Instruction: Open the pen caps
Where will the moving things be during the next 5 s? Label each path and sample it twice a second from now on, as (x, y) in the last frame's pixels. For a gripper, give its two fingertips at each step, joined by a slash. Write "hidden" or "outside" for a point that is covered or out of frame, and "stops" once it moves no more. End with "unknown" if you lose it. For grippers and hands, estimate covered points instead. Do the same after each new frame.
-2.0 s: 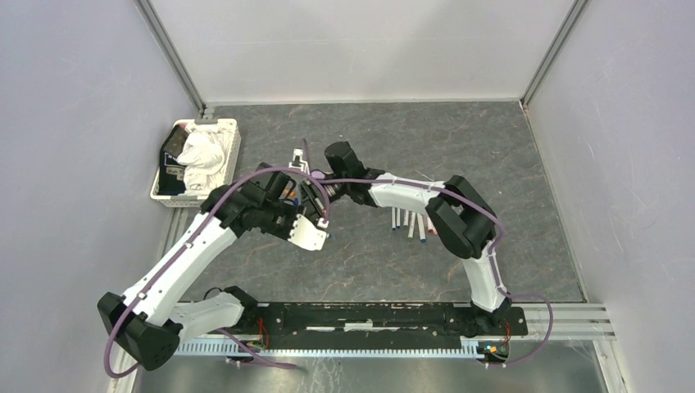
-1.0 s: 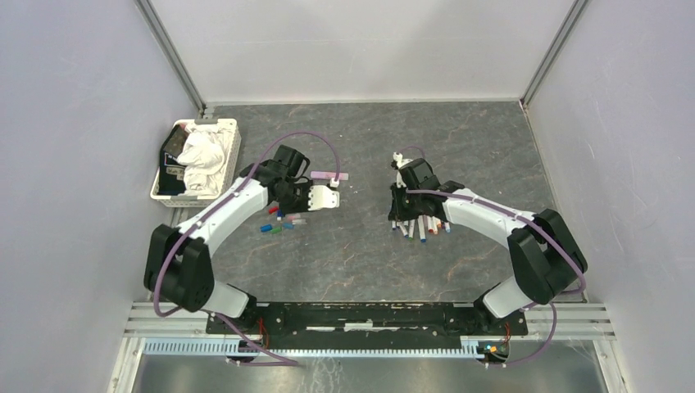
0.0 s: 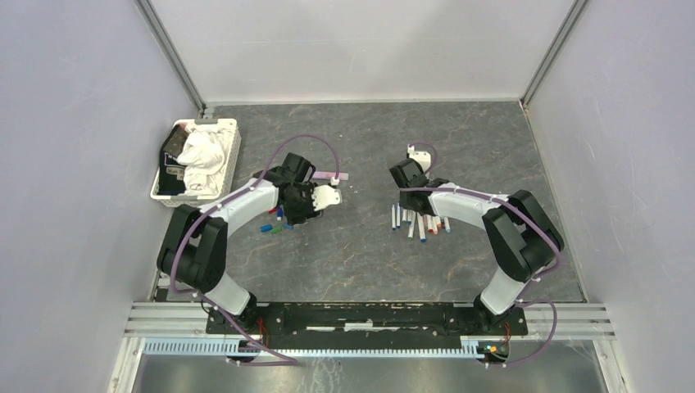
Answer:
pink highlighter body: (329, 176) (329, 176) (329, 176) (329, 175) (330, 175) (330, 174) (333, 193) (329, 218) (324, 225) stops
robot's left gripper: (300, 207)/(303, 222) (304, 177)/(312, 205) (302, 175)/(310, 204) (295, 164)/(307, 191) (273, 158)/(290, 182) (269, 166)/(286, 189) (275, 178)/(286, 204) (307, 201)/(301, 231) (310, 218)/(307, 227) (305, 224)/(303, 230) (306, 224)/(304, 230)
robot's right gripper: (410, 200)/(411, 200) (413, 205)/(414, 205) (409, 206)/(415, 207) (396, 189)/(407, 188) (330, 169)/(349, 154) (330, 179)/(338, 169) (337, 197)/(337, 197) (328, 226)/(328, 225) (320, 226)/(320, 225) (314, 231)/(315, 231) (310, 231)/(311, 231)

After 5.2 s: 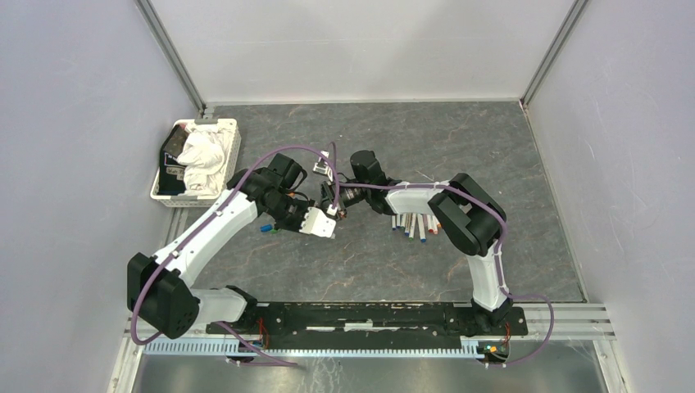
pink highlighter body: (321, 226) (332, 233) (363, 237) (353, 233) (404, 209) (450, 210) stops
pink highlighter cap: hidden hidden (355, 231) (324, 235) (335, 253) (340, 258) stops
white pen with blue end: (393, 217) (393, 217) (393, 217) (393, 217) (393, 217) (393, 217) (389, 218) (381, 218) (366, 220) (353, 221) (343, 221)
white pen with blue end: (399, 215) (399, 215) (399, 215) (399, 215) (399, 215) (399, 215) (394, 215) (386, 216) (374, 218) (365, 219) (363, 220)
robot's left gripper: (306, 224)/(304, 230) (310, 220)/(308, 226) (291, 198)/(289, 203) (317, 212)/(314, 221) (306, 200)/(305, 217) (286, 164)/(297, 192) (269, 159)/(288, 183) (259, 156)/(281, 176) (240, 157)/(267, 168) (251, 192)/(276, 197) (252, 189)/(278, 193)
robot's right gripper: (310, 231)/(311, 231) (319, 232)/(320, 231) (359, 244)/(361, 243) (340, 237)/(342, 236) (384, 202)/(388, 201) (454, 203)/(460, 204) (450, 208)/(458, 209) (439, 201)/(468, 203) (477, 207)/(509, 213) (485, 214)/(516, 223) (484, 190)/(517, 199)

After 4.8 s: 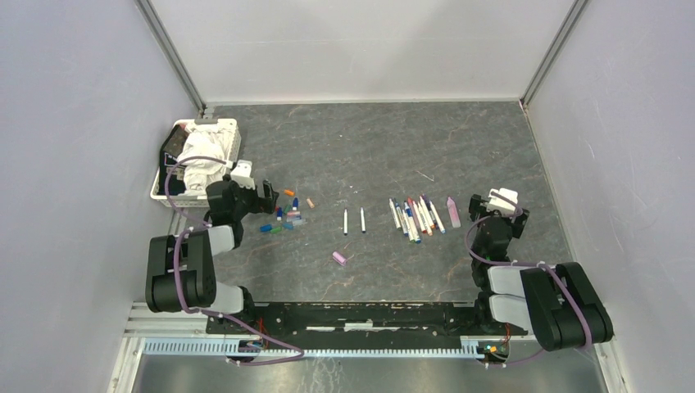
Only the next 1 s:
robot's right gripper: (485, 200)/(517, 209) (472, 187)/(505, 190) (474, 188)/(508, 192)

